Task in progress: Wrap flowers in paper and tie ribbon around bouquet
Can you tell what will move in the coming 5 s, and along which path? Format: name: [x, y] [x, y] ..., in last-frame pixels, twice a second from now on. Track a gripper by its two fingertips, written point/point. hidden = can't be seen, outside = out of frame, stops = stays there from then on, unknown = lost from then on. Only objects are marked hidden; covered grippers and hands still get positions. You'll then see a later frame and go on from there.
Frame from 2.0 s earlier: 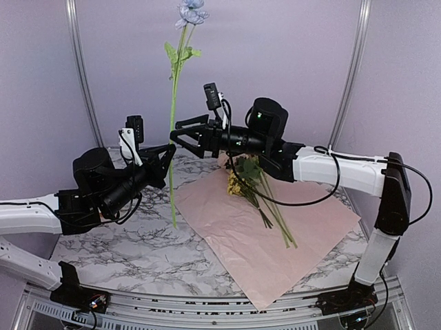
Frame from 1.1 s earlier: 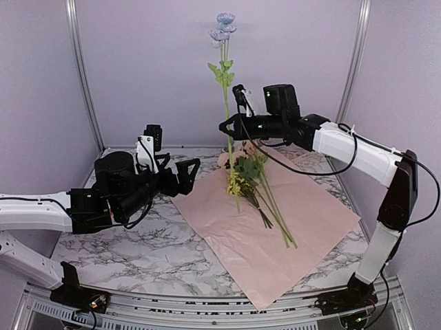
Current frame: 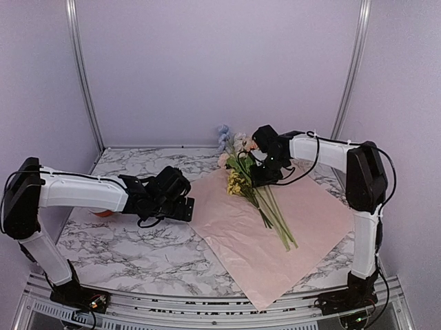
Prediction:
blue flower with long stem: [247, 179] [247, 179] [245, 179] [233, 179] [216, 179] stops
pink wrapping paper: [265, 221] [265, 221] [262, 221] [249, 220] [227, 218] stops
yellow flower bunch: [245, 192] [245, 192] [242, 192] [228, 190] [208, 190] stops
peach flower with long stem: [265, 181] [265, 181] [262, 181] [250, 180] [230, 180] stops
pale pink flower with stem: [243, 181] [243, 181] [240, 181] [228, 180] [210, 179] stops
robot's left gripper: [163, 204]/[191, 209] [170, 208]/[196, 217] [185, 193]/[208, 202] [163, 195]/[187, 203] [145, 188]/[169, 196] [156, 204]/[176, 214] [153, 246]/[167, 255] [164, 251]/[178, 260] [165, 244]/[180, 254] [160, 230]/[178, 239] [155, 220]/[173, 228]
robot's right gripper: [253, 186]/[261, 184] [289, 192]/[297, 191] [300, 205]/[307, 205] [279, 204]/[287, 203] [270, 202]/[277, 200] [251, 214]/[258, 210] [244, 231]/[251, 228] [233, 234]/[239, 232] [219, 241]/[226, 233] [213, 297]/[214, 274] [214, 295]/[213, 287]

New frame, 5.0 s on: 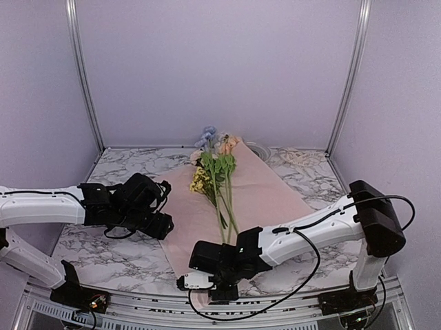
robot's left gripper: [155, 220]/[173, 228] [170, 237]/[179, 252] [185, 261]/[183, 287] [195, 269]/[193, 280] [198, 262]/[197, 276] [201, 274]/[201, 274] [205, 280]/[205, 280] [207, 266]/[207, 266] [208, 269]/[208, 269] [207, 270]/[207, 271] [206, 272]/[206, 272]
robot's right gripper: [214, 295]/[213, 287] [213, 271]/[213, 271] [214, 279]/[214, 279] [216, 279]/[216, 279] [220, 282]/[220, 282] [223, 278]/[226, 272] [218, 256]/[223, 252] [221, 262]/[225, 258] [249, 230]/[252, 229] [247, 243]/[248, 243] [227, 252]/[229, 251]

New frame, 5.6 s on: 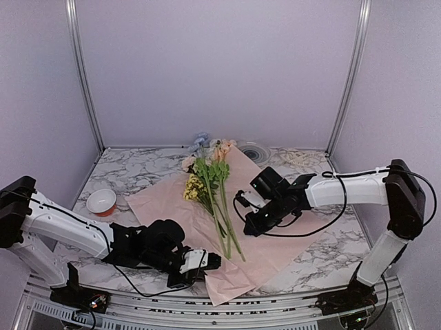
robot's left gripper: [208, 279]/[208, 279] [209, 275]/[209, 276] [210, 272]/[210, 273] [216, 259]/[216, 259] [211, 260]/[212, 260] [206, 259]/[206, 259] [203, 250]/[203, 250] [201, 249]/[201, 249] [200, 249]/[200, 249] [194, 245]/[199, 257] [191, 256]/[191, 256]
robot's right gripper: [245, 233]/[247, 232] [280, 224]/[283, 223] [286, 217]/[289, 217] [260, 218]/[270, 212] [234, 247]/[238, 242] [228, 268]/[230, 265] [230, 268]/[233, 265] [239, 258]/[244, 247] [237, 281]/[243, 270] [246, 270]/[246, 270] [249, 266]/[249, 266]

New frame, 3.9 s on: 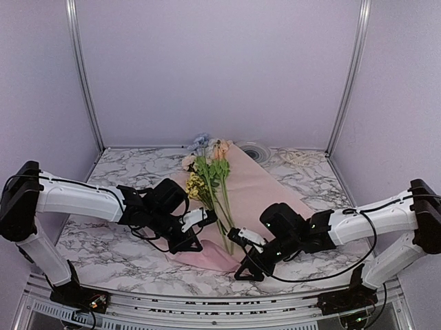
robot's left gripper: [201, 249]/[201, 249] [197, 243]/[201, 254] [190, 254]/[191, 256] [189, 255]/[189, 255] [188, 251]/[188, 251] [188, 251]/[188, 251] [189, 254]/[189, 254] [189, 255]/[189, 255] [188, 256]/[188, 256] [184, 252]/[189, 257] [175, 247]/[182, 253]
robot's right gripper: [236, 278]/[242, 266] [244, 272]/[244, 272] [248, 267]/[249, 267] [246, 262]/[250, 258] [247, 276]/[251, 271] [255, 261]/[255, 261] [258, 264]/[259, 263] [253, 252]/[261, 247] [229, 247]/[234, 240] [232, 242]/[232, 242] [231, 239]/[231, 239]

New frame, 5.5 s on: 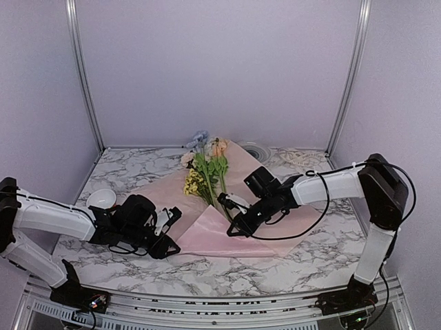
robot's left gripper: [173, 245]/[179, 250] [191, 227]/[197, 233] [187, 243]/[193, 249] [169, 249]/[176, 253] [172, 240]/[179, 247] [191, 245]/[196, 250] [188, 248]/[193, 253] [189, 248]/[193, 252] [182, 250]/[188, 255] [153, 252]/[160, 255] [196, 231]/[202, 235]
robot's right gripper: [229, 234]/[229, 234] [229, 229]/[230, 229] [230, 227]/[230, 227] [231, 228]/[231, 228] [231, 230]/[231, 230] [231, 228]/[231, 228] [233, 228]/[236, 226] [221, 220]/[225, 217] [224, 251]/[225, 250] [229, 252]/[230, 251] [228, 253]/[230, 252]

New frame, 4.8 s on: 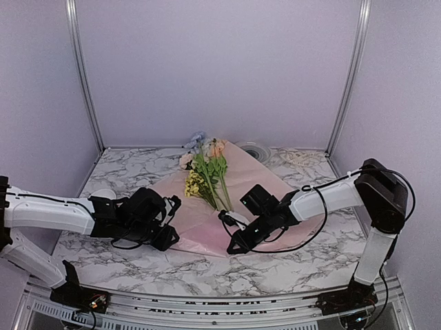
robot's left gripper: [171, 237]/[178, 240] [194, 245]/[200, 250] [189, 249]/[194, 254] [189, 250]/[194, 254] [189, 250]/[194, 254] [190, 249]/[195, 253] [190, 249]/[195, 253] [190, 249]/[195, 253] [190, 249]/[195, 253] [215, 232]/[222, 238] [223, 240]/[229, 246]
robot's right gripper: [228, 253]/[229, 252] [229, 253]/[230, 252] [247, 251]/[249, 251] [278, 248]/[280, 248] [270, 216]/[272, 216] [249, 229]/[250, 229] [231, 234]/[232, 234] [249, 201]/[249, 200] [255, 254]/[255, 254] [258, 256]/[258, 256] [262, 245]/[272, 243]

